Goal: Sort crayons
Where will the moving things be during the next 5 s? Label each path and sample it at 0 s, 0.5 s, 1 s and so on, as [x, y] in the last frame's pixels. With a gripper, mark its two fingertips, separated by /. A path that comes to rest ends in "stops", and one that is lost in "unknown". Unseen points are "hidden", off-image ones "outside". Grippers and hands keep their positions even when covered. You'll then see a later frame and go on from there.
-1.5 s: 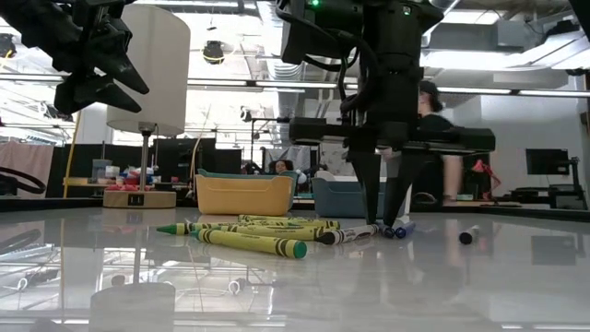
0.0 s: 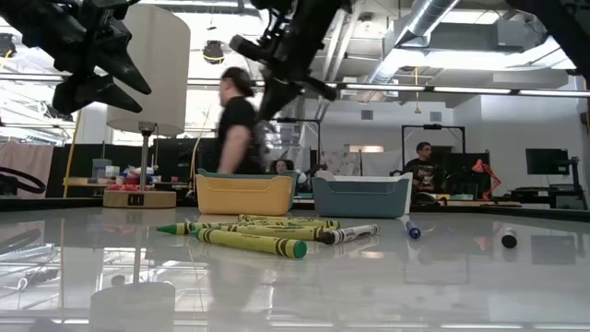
blue-capped marker: [262, 123] [256, 141] [250, 160] [244, 179] hidden hidden hidden hidden hidden hidden hidden
robot's left gripper: [141, 109]/[149, 94] [145, 109]/[154, 94] [145, 111]/[156, 97] [146, 116]/[157, 104] [146, 117]/[158, 105] [146, 117]/[158, 105] [145, 118]/[156, 105] [145, 118]/[156, 105] [141, 120]/[150, 106] stops
robot's right gripper: [264, 120]/[264, 120] [228, 117]/[228, 117] [230, 159]/[230, 159] [236, 174]/[236, 175] [239, 193]/[239, 193] [240, 194]/[243, 195] [226, 163]/[234, 166] [286, 139]/[299, 142] [316, 116]/[335, 117] [318, 99]/[339, 101] [438, 116]/[462, 113]

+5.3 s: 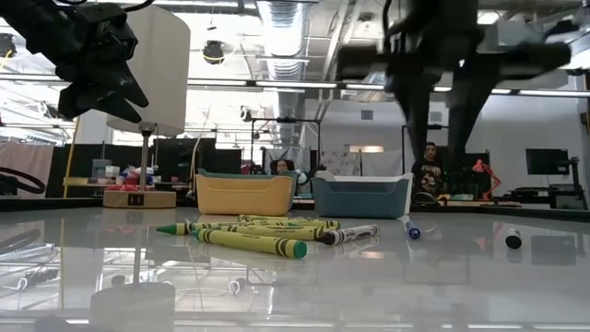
blue-capped marker: [411, 229] [411, 229] [409, 229] [407, 229] [389, 206] [333, 172] [269, 145] [238, 130] [239, 156] [241, 182] hidden
robot's right gripper: [424, 158]/[452, 158] [406, 201]/[433, 201] [399, 238]/[426, 238] [412, 238]/[414, 238] [404, 211]/[404, 211] [336, 171]/[336, 171] [266, 145]/[266, 145] [242, 134]/[242, 134] [241, 174]/[241, 174] [247, 198]/[247, 198] [248, 197]/[249, 197]

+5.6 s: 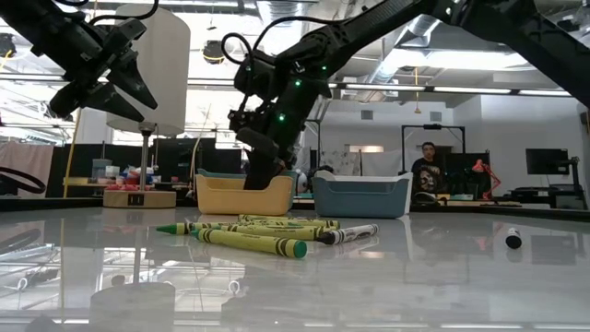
robot's left gripper: [145, 118]/[156, 107] [143, 121]/[153, 109] [143, 120]/[152, 107] [141, 120]/[149, 106] stops
robot's right gripper: [246, 196]/[250, 196] [249, 123]/[252, 126] [317, 113]/[325, 114] [334, 65]/[349, 69] [370, 2]/[390, 7] [454, 10]/[469, 13] [535, 83]/[559, 83] [516, 157]/[559, 154] [502, 209]/[559, 208] [492, 231]/[544, 233] [507, 231]/[538, 231]

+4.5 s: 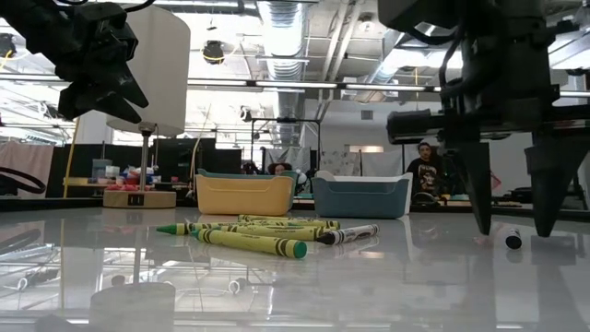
black crayon with white wrapper: [513, 238] [513, 238] [513, 238] [524, 239] [392, 183] [351, 155] [354, 158] [367, 179] hidden hidden hidden
robot's right gripper: [492, 231]/[544, 233] [507, 231]/[538, 231] [511, 247]/[540, 249] [513, 247]/[515, 248] [389, 187]/[389, 188] [304, 127]/[304, 127] [348, 156]/[348, 156] [362, 189]/[362, 189] [356, 199]/[355, 199] [353, 191]/[353, 191] [291, 88]/[292, 92]

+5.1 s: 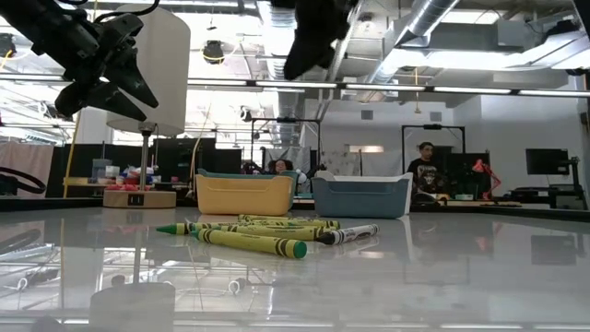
black crayon with white wrapper: [348, 234] [348, 234] [348, 234] [348, 234] [349, 234] [353, 235] [359, 185] [364, 122] [369, 76] [367, 102] [355, 149]
robot's left gripper: [147, 117]/[157, 106] [145, 119]/[154, 107] [145, 119]/[153, 107] [143, 120]/[151, 109] [141, 123]/[149, 112] [141, 123]/[149, 112] [141, 123]/[149, 113] [138, 125]/[146, 115] [138, 125]/[147, 114] [139, 124]/[150, 112] [141, 123]/[153, 111]
robot's right gripper: [288, 74]/[288, 79] [311, 40]/[307, 47] [329, 103]/[306, 115] [356, 180]/[322, 178] [380, 239]/[344, 231] [364, 247]/[350, 243] [367, 242]/[367, 242] [402, 149]/[402, 149] [382, 75]/[381, 75] [368, 106]/[368, 106] [357, 162]/[357, 162]

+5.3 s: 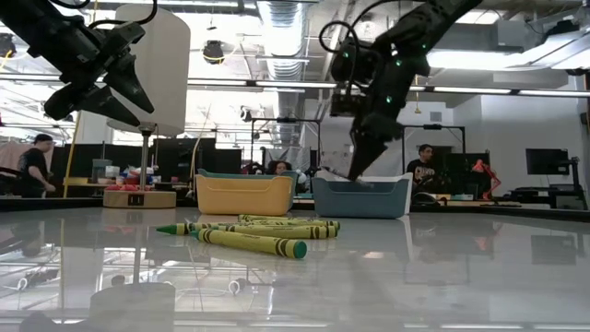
robot's right gripper: [349, 178]/[349, 178] [350, 191]/[350, 191] [355, 206]/[354, 206] [342, 185]/[342, 185] [293, 113]/[295, 116] [275, 102]/[280, 105] [259, 137]/[265, 139] [266, 172]/[272, 173] [260, 173]/[276, 176] [269, 216]/[283, 214] [283, 232]/[289, 231]

